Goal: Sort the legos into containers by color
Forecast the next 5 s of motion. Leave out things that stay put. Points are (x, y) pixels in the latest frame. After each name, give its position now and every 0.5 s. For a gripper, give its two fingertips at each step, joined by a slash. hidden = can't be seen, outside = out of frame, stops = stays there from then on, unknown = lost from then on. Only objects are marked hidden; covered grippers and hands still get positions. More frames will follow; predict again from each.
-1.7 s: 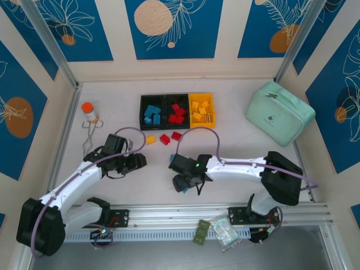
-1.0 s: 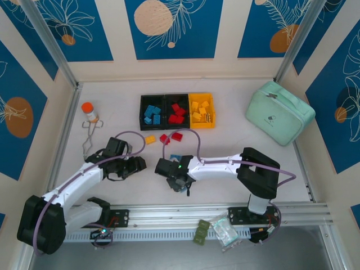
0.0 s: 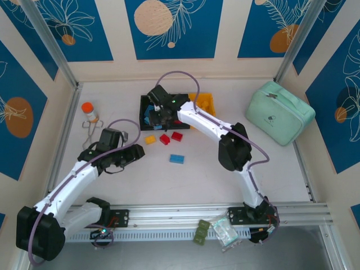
blue lego brick: (157, 124) (155, 120) (153, 117) (153, 117) (153, 117) hidden hidden hidden hidden hidden hidden
robot's left gripper: (133, 158)/(143, 153) (132, 158)/(141, 153) (132, 160)/(141, 155) (132, 161)/(142, 156) (137, 154)/(148, 150) (140, 144)/(155, 140) (141, 142)/(155, 138) (144, 141)/(152, 139) (154, 135)/(162, 134) (179, 122)/(188, 122) (192, 110)/(201, 111)
robot's right gripper: (154, 122)/(159, 121) (150, 113)/(155, 113) (148, 108)/(158, 107) (160, 116)/(171, 114) (179, 144)/(191, 142) (192, 157)/(204, 157) (196, 158)/(209, 158) (196, 159)/(209, 159) (200, 156)/(212, 157) (216, 158)/(228, 161) (218, 160)/(229, 165)

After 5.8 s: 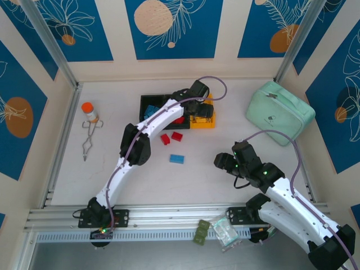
robot's left gripper: (197, 112)/(210, 114) (181, 119)/(194, 121) (159, 137)/(174, 137) (156, 138)/(170, 137) (157, 137)/(166, 136) (157, 139)/(162, 138) (159, 134)/(165, 134) (172, 115)/(177, 115) (174, 103)/(179, 103) (178, 101)/(184, 100) (173, 105)/(183, 104)
robot's right gripper: (218, 160)/(230, 164) (212, 162)/(223, 166) (196, 156)/(209, 157) (196, 156)/(209, 157) (197, 156)/(210, 157) (197, 156)/(210, 157) (197, 157)/(210, 157) (202, 151)/(215, 153) (202, 146)/(215, 148) stops

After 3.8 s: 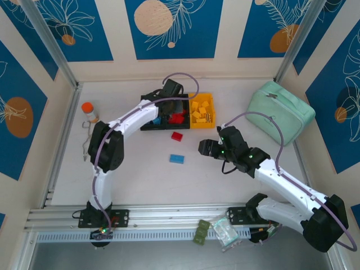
robot's left gripper: (173, 107)/(178, 107) (177, 102)/(182, 101) (177, 101)/(186, 101) (168, 109)/(179, 109) (166, 133)/(181, 135) (167, 134)/(183, 139) (171, 133)/(185, 138) (172, 136)/(180, 139) (169, 136)/(177, 138) (166, 121)/(174, 121) (171, 110)/(179, 110)
robot's right gripper: (202, 146)/(215, 148) (202, 144)/(215, 146) (202, 144)/(215, 146) (199, 148)/(212, 149) (199, 154)/(212, 154) stops

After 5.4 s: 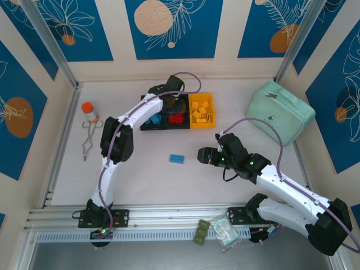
blue lego brick: (177, 159) (177, 159) (177, 159) (177, 159) (177, 159) (177, 159) (177, 158) (176, 154) (176, 150) hidden hidden
robot's left gripper: (172, 110)/(180, 110) (173, 112)/(184, 112) (172, 112)/(184, 112) (172, 122)/(186, 127) (172, 139)/(180, 153) (175, 146)/(179, 162) (175, 152)/(177, 163) (176, 155)/(177, 159) (174, 148)/(177, 152) (159, 128)/(163, 130) (151, 104)/(156, 105)
robot's right gripper: (201, 154)/(214, 155) (201, 153)/(214, 155) (201, 153)/(215, 155) (204, 157)/(217, 158) (203, 165)/(216, 166) (205, 168)/(218, 169) (206, 169)/(220, 170) (207, 168)/(220, 169) (206, 166)/(219, 168) (196, 157)/(209, 157) (190, 152)/(203, 152)

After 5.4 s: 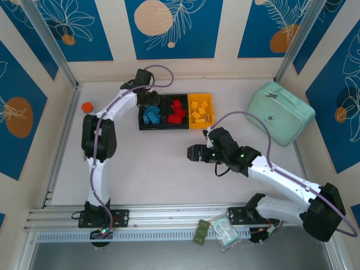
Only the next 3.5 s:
robot's left gripper: (151, 102)/(156, 102) (151, 104)/(158, 104) (148, 106)/(159, 105) (139, 117)/(154, 115) (119, 123)/(139, 122) (94, 132)/(115, 129) (103, 131)/(123, 131) (104, 129)/(123, 129)
robot's right gripper: (190, 152)/(203, 152) (190, 152)/(203, 152) (191, 151)/(204, 152) (192, 141)/(210, 142) (201, 124)/(220, 125) (230, 121)/(251, 123) (232, 126)/(251, 126) (232, 126)/(251, 127)

